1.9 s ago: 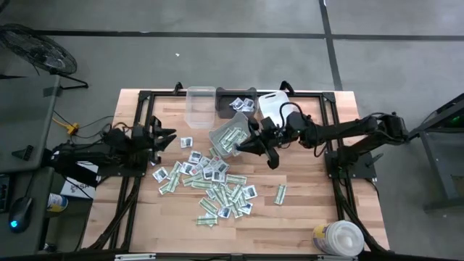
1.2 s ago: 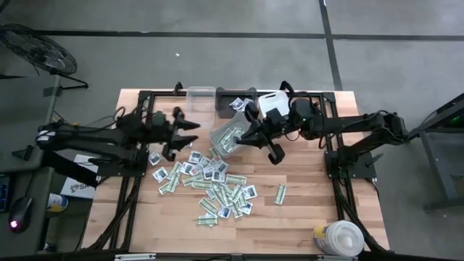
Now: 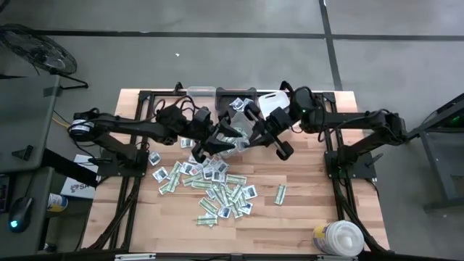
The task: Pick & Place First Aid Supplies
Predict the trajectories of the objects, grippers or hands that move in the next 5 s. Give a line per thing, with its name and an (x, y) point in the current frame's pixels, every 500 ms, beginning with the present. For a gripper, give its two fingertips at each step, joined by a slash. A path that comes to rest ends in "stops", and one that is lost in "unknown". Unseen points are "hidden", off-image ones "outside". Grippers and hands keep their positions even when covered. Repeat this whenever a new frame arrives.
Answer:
small square wipe packet: (243, 144) (242, 142) (242, 140) (241, 138) (231, 128) (219, 108) (208, 102) (197, 107) (198, 114) (200, 117) (200, 117)
robot's left gripper: (242, 135)/(235, 145) (242, 135)/(237, 144) (239, 140)/(239, 141) (239, 140)/(239, 140) (230, 127)/(230, 127) (220, 100)/(220, 100) (204, 101)/(204, 101) (197, 103)/(197, 103) (197, 104)/(198, 104) (199, 94)/(201, 94) (203, 101)/(202, 105)
robot's right gripper: (246, 146)/(246, 146) (244, 143)/(244, 143) (242, 142)/(242, 142) (240, 138)/(240, 138) (248, 114)/(248, 111) (251, 123)/(252, 120) (254, 125)/(255, 122) (255, 122)/(256, 119) (255, 122)/(256, 119) (257, 126)/(258, 124) (268, 154)/(269, 152)

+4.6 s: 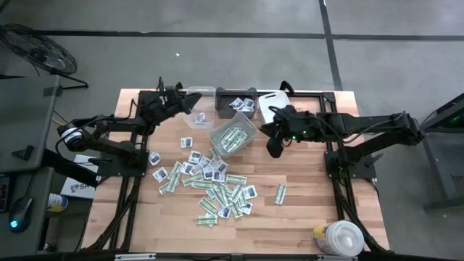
robot's left gripper: (200, 92)/(202, 93) (203, 102)/(201, 107) (199, 116)/(195, 122) (199, 135)/(194, 141) (200, 138)/(194, 144) (199, 139)/(193, 145) (199, 141)/(193, 148) (210, 140)/(208, 146) (205, 138)/(205, 144) (202, 141)/(202, 148) (202, 143)/(201, 150)
robot's right gripper: (259, 130)/(261, 127) (270, 162)/(271, 160) (278, 198)/(280, 193) (277, 212)/(278, 203) (276, 209)/(277, 201) (278, 209)/(279, 206) (276, 207)/(276, 207) (257, 188)/(257, 188) (239, 165)/(239, 165) (232, 145)/(232, 145) (238, 129)/(238, 129)

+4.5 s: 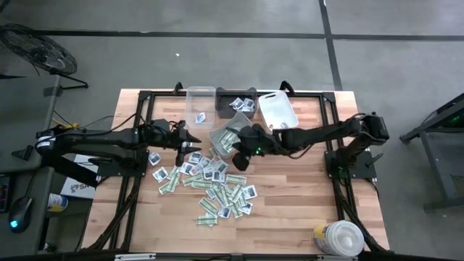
robot's left gripper: (202, 141)/(202, 148) (202, 143)/(201, 150) (195, 140)/(195, 146) (192, 148)/(192, 155) (192, 151)/(191, 158) stops
robot's right gripper: (232, 145)/(232, 145) (238, 129)/(238, 129) (234, 129)/(234, 129) (233, 134)/(233, 134) (234, 135)/(234, 135) (233, 138)/(236, 134) (242, 141)/(245, 135) (257, 171)/(260, 164) (252, 190)/(252, 184) stops

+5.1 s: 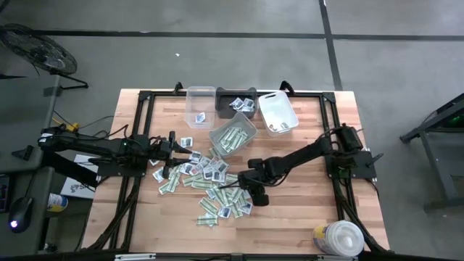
small square wipe packet: (249, 192) (250, 191) (251, 189) (252, 185) (257, 173) (252, 145) (246, 114) (243, 101) (242, 104) stops
robot's right gripper: (252, 191)/(252, 185) (253, 189)/(253, 187) (253, 187)/(253, 187) (256, 186)/(256, 186) (262, 174)/(262, 174) (252, 145)/(252, 145) (248, 108)/(248, 108) (246, 104)/(246, 104) (242, 99)/(242, 99) (241, 98)/(244, 98) (238, 116)/(240, 113)

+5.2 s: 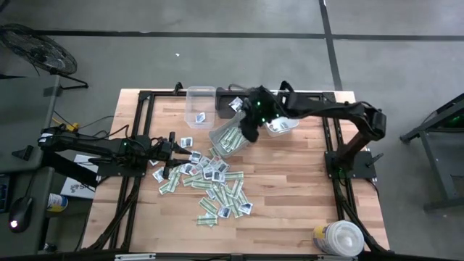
green and white wrapped bandage: (233, 176) (233, 176) (233, 176) (233, 176) (233, 176) (233, 176) (233, 177) (233, 177) (231, 173) (230, 170) (228, 163)
robot's right gripper: (238, 128)/(239, 124) (242, 160)/(243, 156) (242, 175)/(245, 173) (246, 172)/(250, 172) (242, 177)/(246, 176) (239, 176)/(245, 176) (234, 179)/(240, 178) (238, 178)/(240, 177) (238, 177)/(238, 177) (235, 174)/(235, 174) (235, 162)/(235, 162)

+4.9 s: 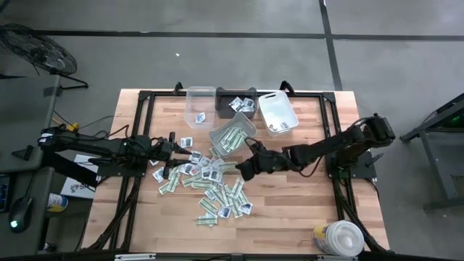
green and white wrapped bandage: (229, 167) (228, 147) (234, 134) (236, 136) stops
robot's right gripper: (235, 166)/(235, 166) (235, 143)/(235, 143) (241, 134)/(241, 134) (240, 135)/(241, 135) (239, 137)/(242, 134) (245, 164)/(247, 159) (246, 175)/(248, 170) (240, 182)/(243, 177) (241, 184)/(244, 178) (242, 186)/(245, 181) (244, 183)/(244, 183)

